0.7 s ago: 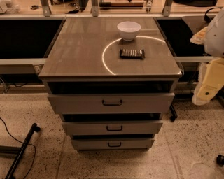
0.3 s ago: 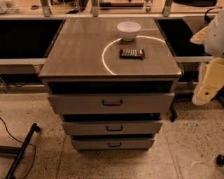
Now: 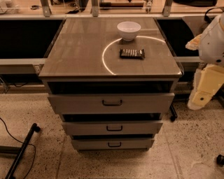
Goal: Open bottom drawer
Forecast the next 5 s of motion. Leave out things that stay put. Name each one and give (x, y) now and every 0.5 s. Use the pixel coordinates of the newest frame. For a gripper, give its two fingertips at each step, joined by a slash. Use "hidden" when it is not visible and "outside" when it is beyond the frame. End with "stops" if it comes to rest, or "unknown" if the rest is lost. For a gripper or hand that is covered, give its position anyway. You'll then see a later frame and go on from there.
robot gripper: (186, 47)/(192, 108) (180, 55)/(186, 114) (175, 64)/(182, 120) (165, 80)/(174, 132) (158, 91)/(169, 141) (153, 99)/(165, 147) (147, 108)/(161, 154) (143, 115)/(157, 160) (141, 118)/(155, 161) (139, 121)/(152, 163) (134, 129)/(146, 167)

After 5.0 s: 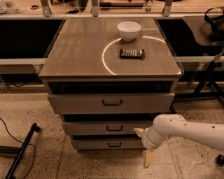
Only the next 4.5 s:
robot gripper: (134, 129)/(146, 167) (133, 131)/(145, 168) (132, 133)/(145, 166) (132, 134)/(144, 162) (132, 134)/(143, 163) (130, 135)/(141, 161) (129, 135)/(138, 160) (129, 135)/(138, 163) (131, 137)/(139, 168) (132, 139)/(139, 171)

